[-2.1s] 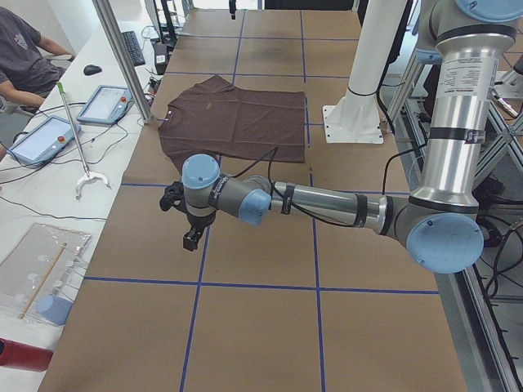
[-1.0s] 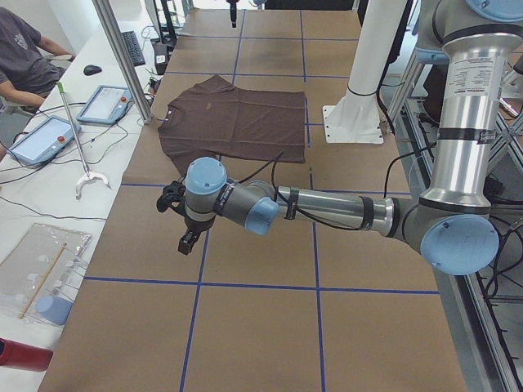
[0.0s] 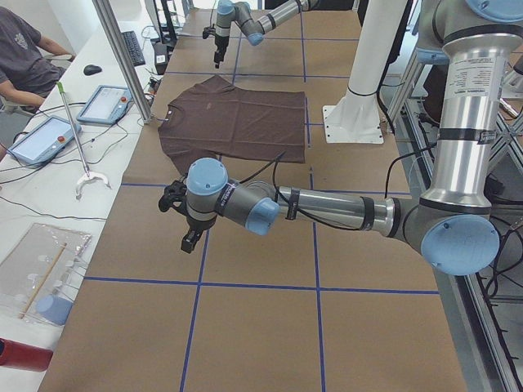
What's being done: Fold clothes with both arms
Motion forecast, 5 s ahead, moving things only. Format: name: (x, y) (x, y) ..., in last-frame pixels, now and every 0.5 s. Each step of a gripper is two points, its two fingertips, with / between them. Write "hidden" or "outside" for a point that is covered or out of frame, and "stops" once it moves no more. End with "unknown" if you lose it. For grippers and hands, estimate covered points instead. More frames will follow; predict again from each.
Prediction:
robot's left gripper: (191, 248)/(206, 223) (189, 245)/(205, 221) (189, 245)/(205, 221) (189, 245)/(205, 221) (189, 245)/(206, 221) (192, 244)/(208, 220) (193, 244)/(209, 220) (193, 244)/(209, 220) (193, 243)/(209, 219) (194, 241)/(209, 217) (194, 236)/(210, 212)
robot's right gripper: (218, 69)/(222, 62) (215, 76)/(219, 70) (214, 78)/(218, 73) (216, 76)/(216, 76) (216, 76)/(216, 76) (215, 78)/(218, 73) (215, 78)/(218, 74) (216, 78)/(218, 75) (215, 77)/(215, 77) (207, 86)/(207, 86) (203, 97)/(204, 97)

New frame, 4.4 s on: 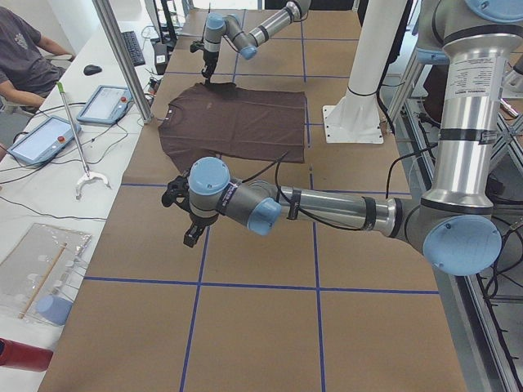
robot's left gripper: (193, 241)/(209, 217) (194, 238)/(210, 214) (193, 216)/(206, 191) (195, 176)/(201, 155) (184, 173)/(188, 155) (176, 178)/(179, 164) (181, 178)/(183, 166) (184, 178)/(186, 168) (184, 178)/(186, 170) stops
robot's right gripper: (208, 84)/(208, 83) (203, 96)/(203, 96) (203, 97)/(207, 92) (215, 77)/(222, 73) (223, 59)/(230, 56) (227, 53)/(233, 50) stops

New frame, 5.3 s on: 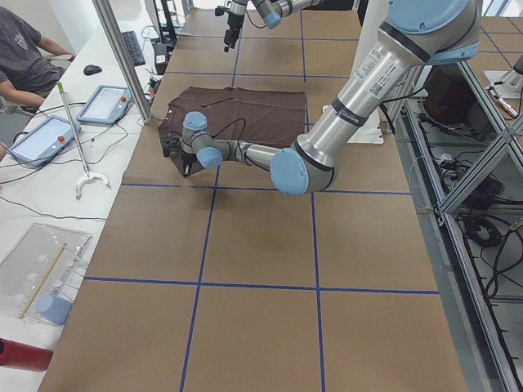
robot's left gripper: (186, 175)/(186, 174) (185, 173)/(185, 172) (185, 179)/(186, 171) (185, 180)/(186, 172) (186, 176)/(187, 172) (186, 164)/(186, 164) (191, 140)/(191, 139) (192, 133)/(192, 133) (196, 128)/(196, 123) (217, 123)/(218, 113) (236, 123)/(238, 113)
robot's right gripper: (226, 53)/(232, 49) (226, 53)/(232, 49) (226, 53)/(232, 50) (226, 54)/(232, 50) (226, 54)/(232, 51) (226, 55)/(232, 51) (225, 54)/(231, 50) (224, 54)/(231, 50) (225, 53)/(232, 50) (242, 67)/(249, 64) (276, 89)/(282, 83)

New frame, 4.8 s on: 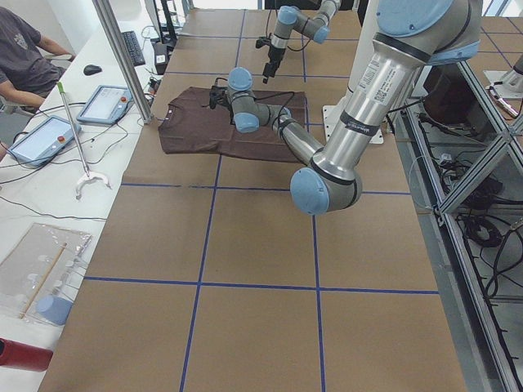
robot's left gripper: (232, 123)/(234, 113) (237, 124)/(239, 114) (237, 124)/(239, 113) (237, 124)/(238, 113) (237, 125)/(239, 115) (238, 125)/(239, 114) (269, 140)/(268, 129) (297, 156)/(294, 146) (299, 160)/(296, 151) stops
robot's right gripper: (265, 84)/(272, 78) (289, 94)/(296, 88) (296, 93)/(304, 88) (300, 95)/(307, 90) (302, 94)/(305, 92) (304, 93)/(304, 93) (303, 89)/(303, 89) stops

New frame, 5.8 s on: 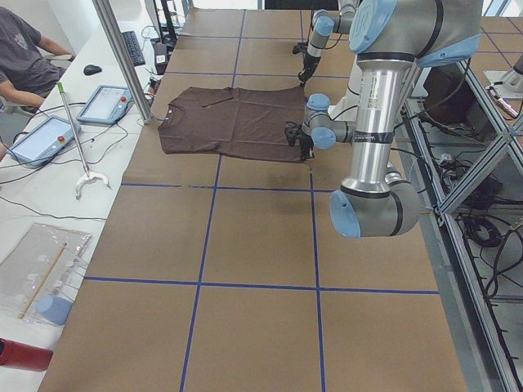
brown T-shirt: (234, 123) (238, 122) (243, 121) (247, 120) (236, 122) (227, 123) (222, 124) stops
robot's left gripper: (303, 162)/(301, 157) (304, 149)/(304, 149) (314, 137)/(314, 137) (319, 126)/(319, 126) (263, 127)/(263, 127) (219, 138)/(219, 137) (200, 142)/(200, 142) (192, 147)/(192, 147) (190, 148)/(190, 147) (190, 149)/(189, 144) (191, 149)/(191, 143)
robot's right gripper: (302, 87)/(302, 87) (302, 85)/(303, 85) (305, 79)/(305, 79) (304, 70)/(304, 70) (268, 71)/(268, 71) (231, 70)/(231, 70) (212, 78)/(212, 78) (209, 85)/(209, 84) (206, 86)/(207, 86) (206, 85)/(212, 82) (235, 89)/(242, 86)

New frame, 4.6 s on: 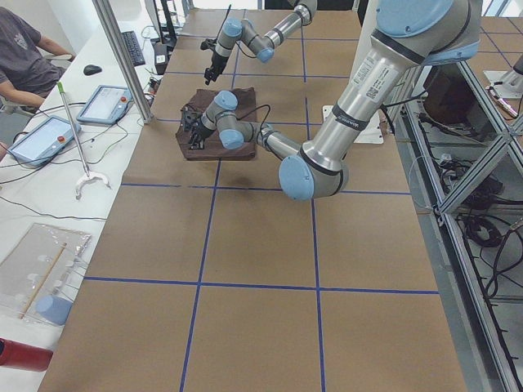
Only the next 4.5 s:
brown T-shirt: (219, 125) (219, 125) (219, 125) (219, 125) (228, 122) (238, 119) (256, 116) (269, 114) stops
robot's left gripper: (190, 149)/(189, 144) (191, 149)/(191, 143) (192, 149)/(191, 143) (192, 149)/(191, 143) (192, 148)/(191, 142) (193, 143)/(193, 137) (210, 136)/(210, 130) (242, 139)/(240, 129) (269, 150)/(266, 140) (270, 152)/(267, 144)
robot's right gripper: (208, 85)/(214, 82) (238, 90)/(244, 86) (246, 92)/(253, 88) (248, 92)/(254, 89) (251, 92)/(252, 91) (274, 86)/(274, 86) (318, 92)/(318, 91) (301, 87)/(308, 83) (279, 82)/(286, 79) (276, 84)/(283, 80)

